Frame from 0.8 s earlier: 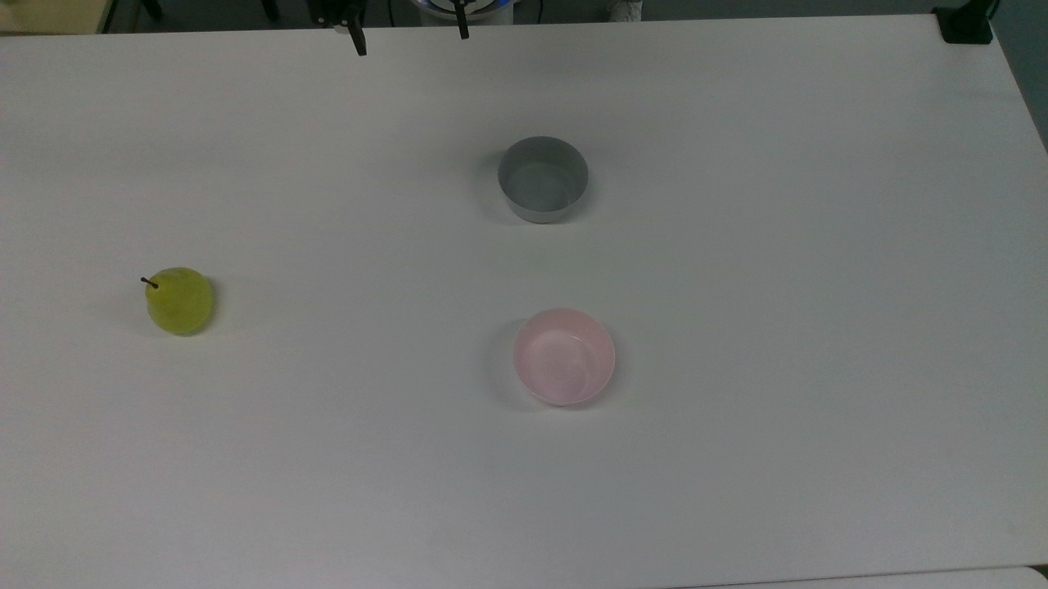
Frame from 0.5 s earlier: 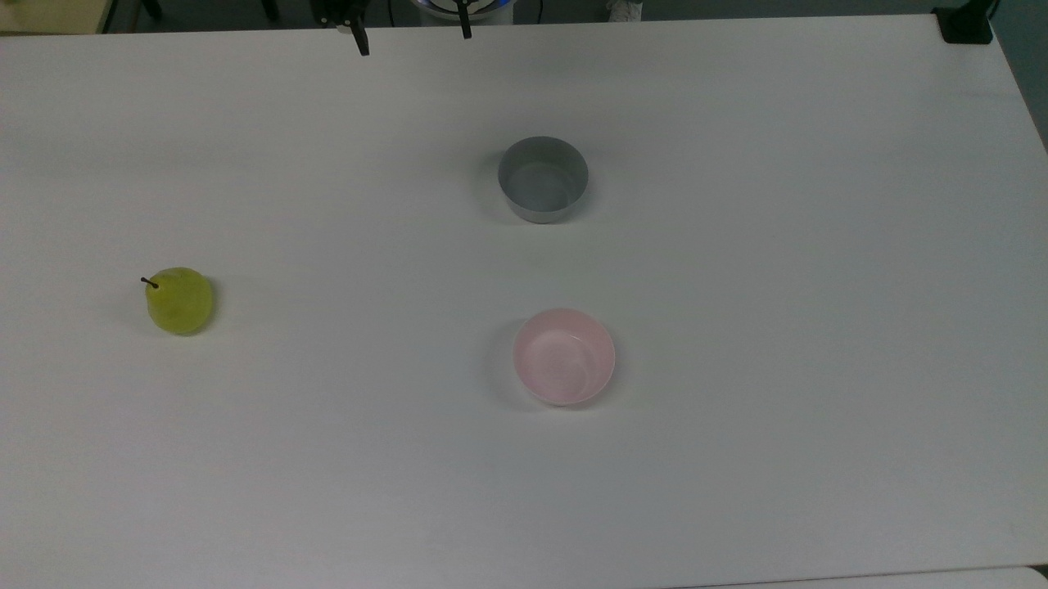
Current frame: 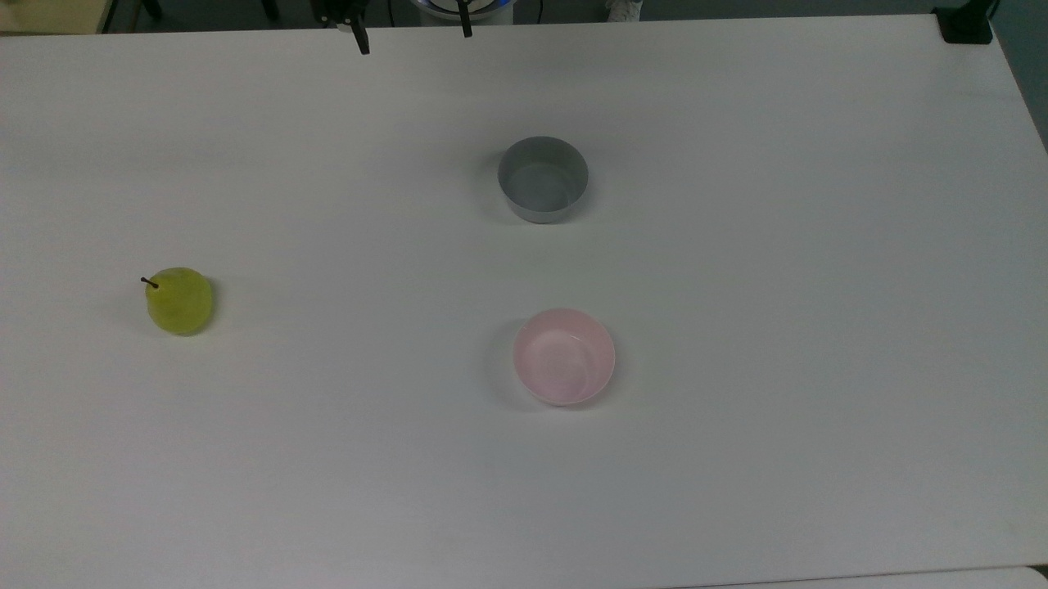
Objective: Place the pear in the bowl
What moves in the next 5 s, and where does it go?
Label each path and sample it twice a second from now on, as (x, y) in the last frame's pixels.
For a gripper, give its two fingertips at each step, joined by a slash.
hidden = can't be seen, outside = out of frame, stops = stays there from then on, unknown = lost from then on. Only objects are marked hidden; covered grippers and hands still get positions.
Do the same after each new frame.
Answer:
green pear: (180, 301) (180, 301) (180, 301) (180, 301) (180, 301) (180, 301) (180, 301) (180, 301) (176, 302) (177, 301) (198, 264)
black robot gripper: (365, 52)/(468, 36) (340, 48)/(444, 30) (260, 47)/(368, 27) (165, 98)/(276, 79) (109, 174)/(218, 167) (91, 220)/(194, 219) (98, 248)/(194, 248) (114, 274)/(204, 277) (137, 299)/(204, 301) (142, 301)/(204, 304) (162, 265)/(227, 265)

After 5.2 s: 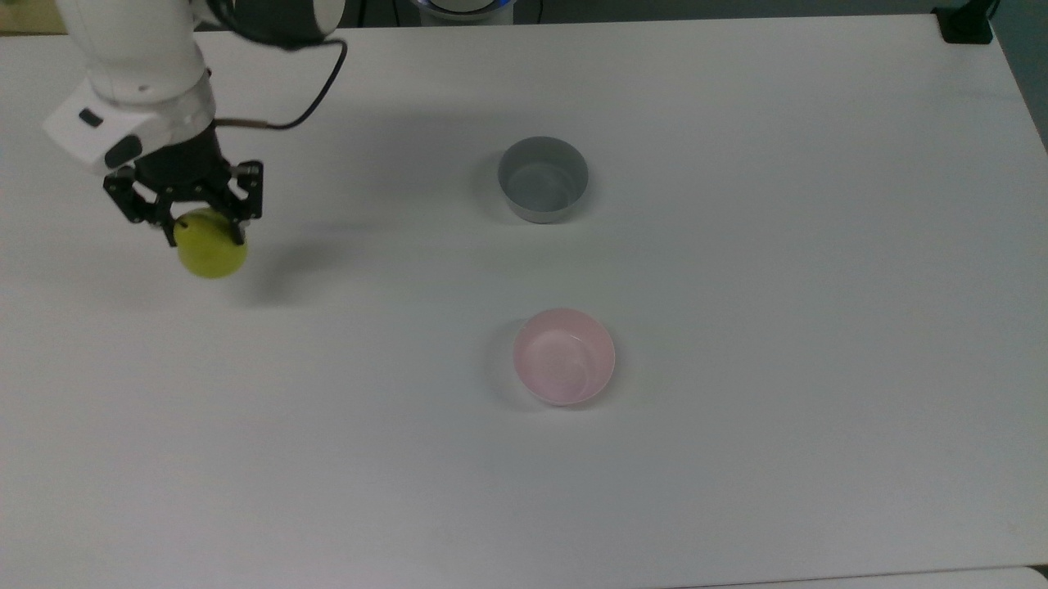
green pear: (210, 244) (320, 183) (422, 192) (486, 238) (534, 293) (565, 336) (563, 353) (553, 358) stops
black robot gripper: (174, 245)/(239, 244) (282, 185)/(351, 182) (387, 194)/(454, 191) (454, 240)/(518, 236) (503, 294)/(566, 292) (536, 338)/(595, 334) (537, 355)/(593, 351) (513, 349)/(597, 346) (458, 262)/(553, 270) (420, 147)/(520, 161) (399, 75)/(502, 79)

